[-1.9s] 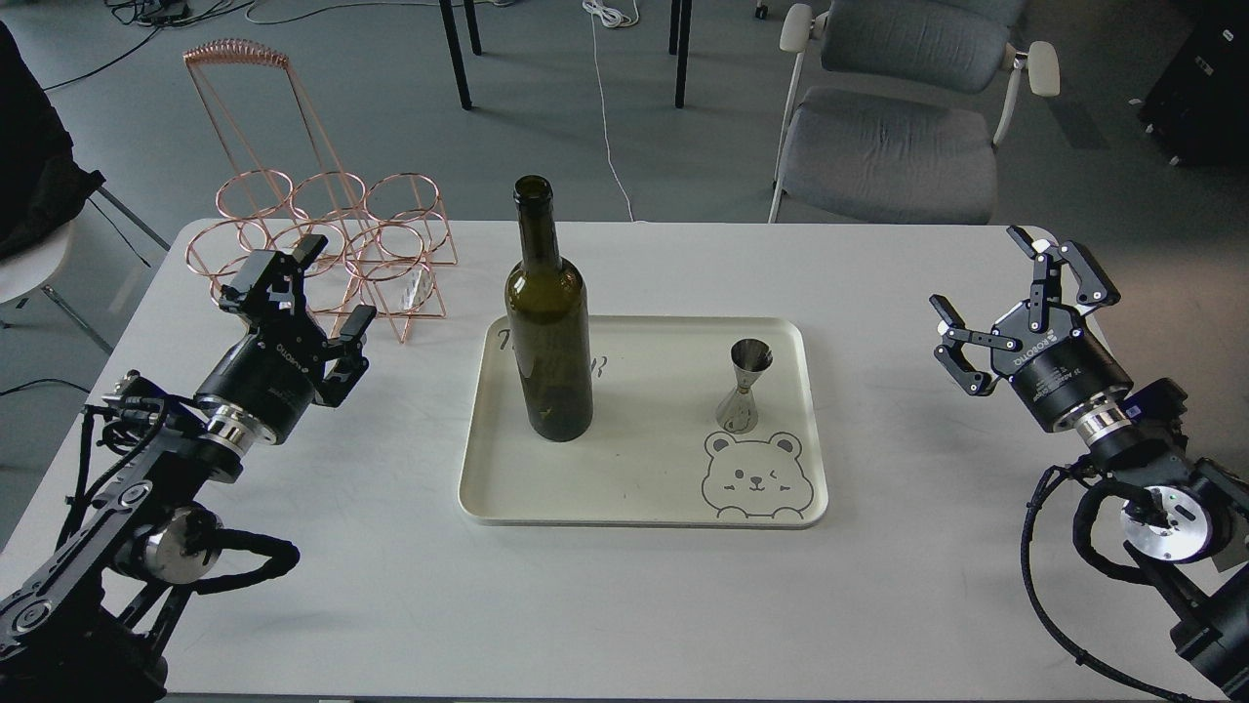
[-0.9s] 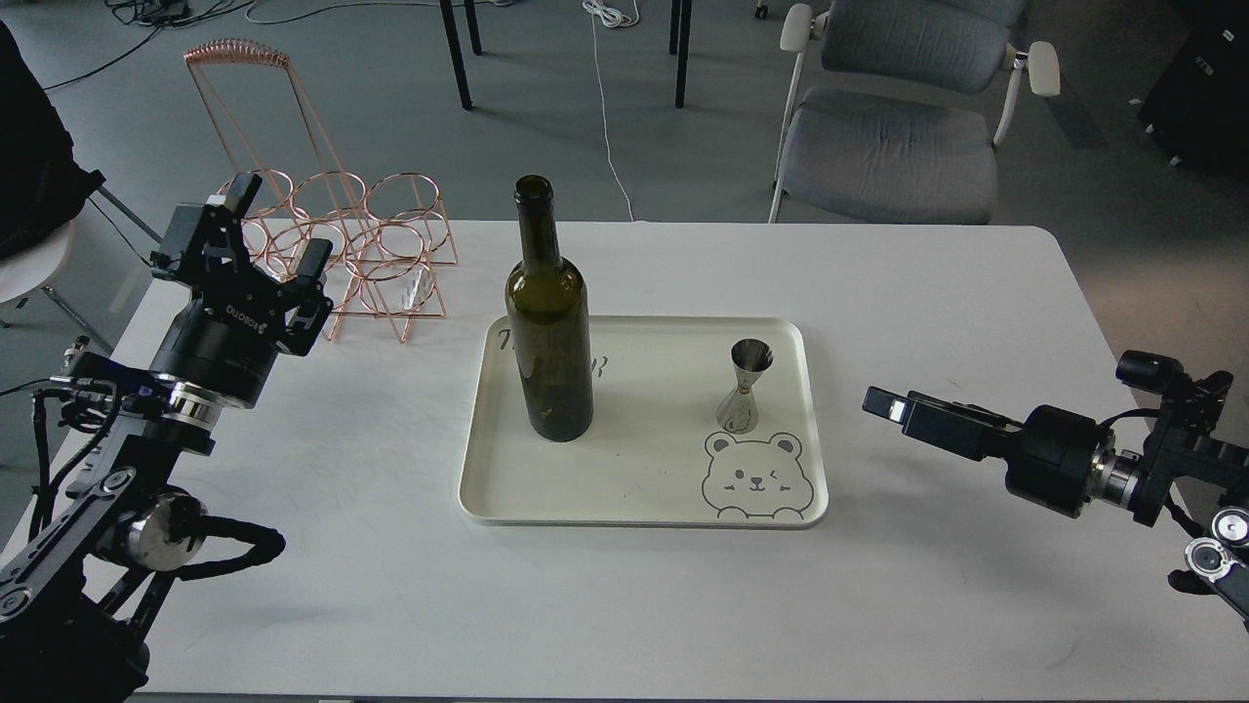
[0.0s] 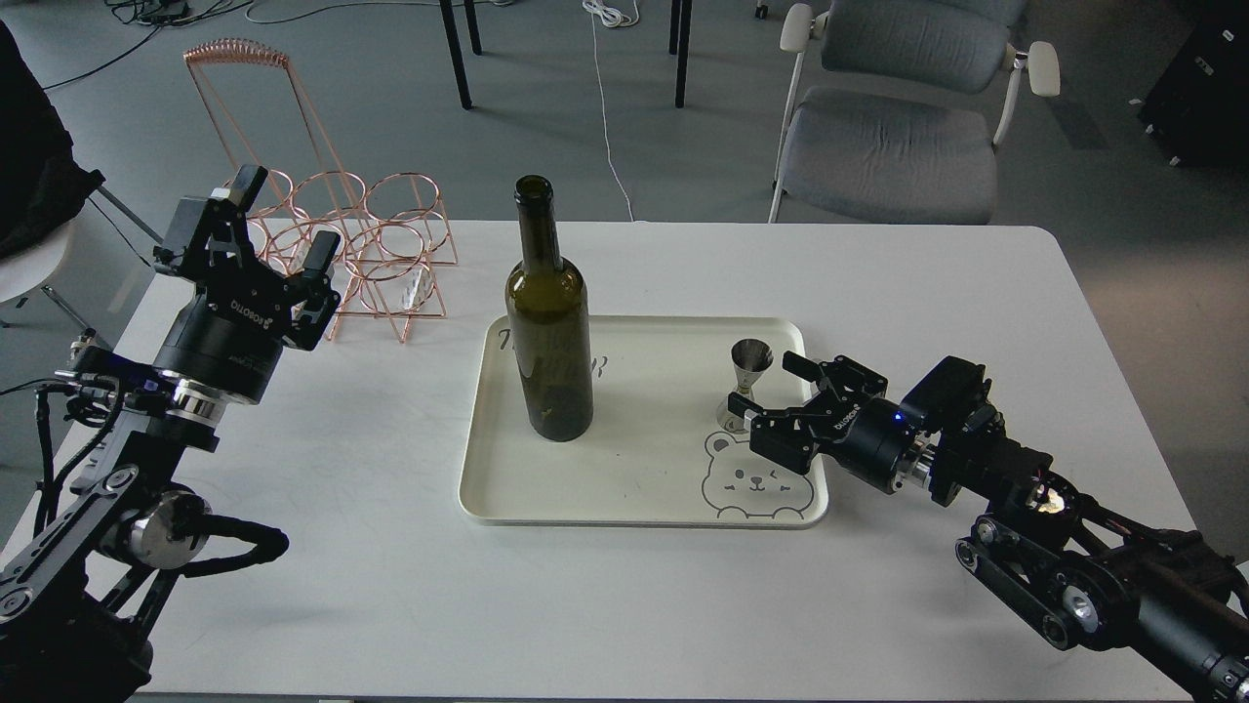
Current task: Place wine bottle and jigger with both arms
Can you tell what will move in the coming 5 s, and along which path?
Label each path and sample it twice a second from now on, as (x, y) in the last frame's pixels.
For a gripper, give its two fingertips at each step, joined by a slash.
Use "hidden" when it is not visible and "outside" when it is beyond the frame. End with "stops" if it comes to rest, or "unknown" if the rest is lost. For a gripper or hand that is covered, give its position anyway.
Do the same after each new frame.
steel jigger: (744, 385) (762, 347) (780, 310) (969, 338) (1004, 373) (1002, 390) (998, 400) stops
robot's left gripper: (263, 172)/(335, 232) (263, 167)/(336, 228) (257, 158)/(332, 219) (259, 157)/(333, 218) (260, 152)/(336, 214) (259, 150)/(335, 212) (258, 145)/(335, 206) (259, 144)/(336, 206) (240, 138)/(316, 201) (278, 131)/(318, 190) (425, 285)/(373, 240)
robot's right gripper: (730, 401)/(778, 365) (728, 378)/(739, 370) (754, 313)/(764, 306) (959, 321)/(971, 315) (999, 365)/(1013, 360) (985, 387)/(1010, 378) (976, 400)/(1039, 376) (1041, 462)/(1106, 436) (1013, 187)/(999, 244) (966, 110)/(900, 185) (962, 150)/(898, 221)

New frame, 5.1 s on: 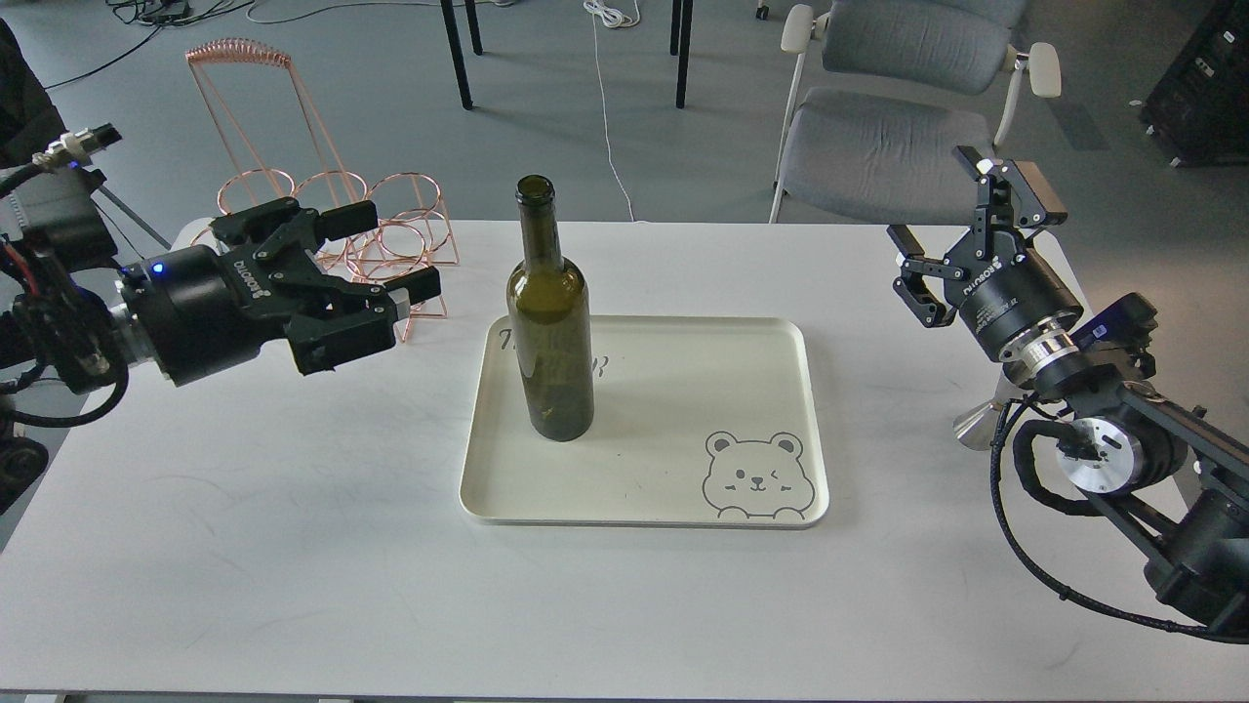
dark green wine bottle: (550, 324) (550, 324) (550, 324) (559, 331) (566, 196) (408, 96) (366, 122) (348, 119) (346, 134) (349, 157) (362, 182)
robot's left gripper: (438, 285)/(382, 227) (557, 303)/(510, 231) (591, 281)/(545, 224) (594, 263)/(583, 249) (600, 112)/(590, 101) outside (370, 4)/outside (352, 3)/outside (353, 23)/(338, 16) (345, 53)/(329, 46) (365, 83)/(348, 76)

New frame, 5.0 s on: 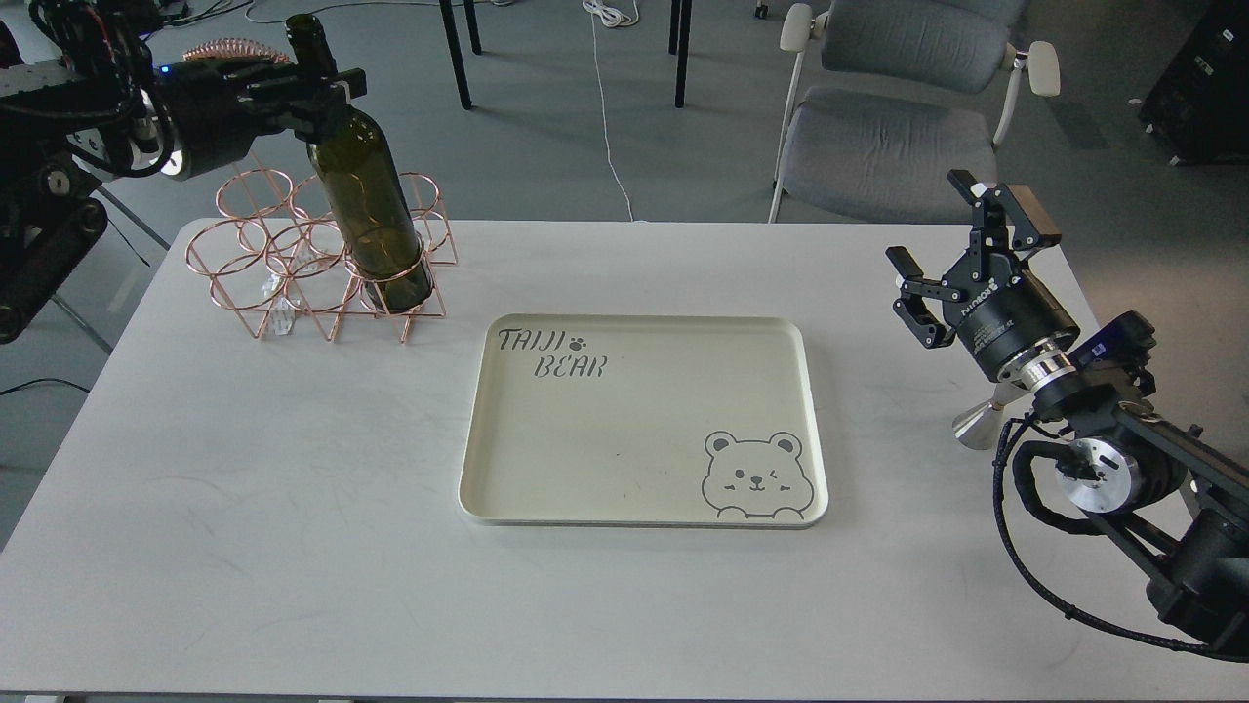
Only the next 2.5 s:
dark green wine bottle: (363, 184) (371, 205) stops
robot's left gripper: (365, 83)/(348, 77) (373, 113)/(352, 106) (389, 127)/(331, 107) (384, 110)/(317, 89) outside outside/(443, 19)

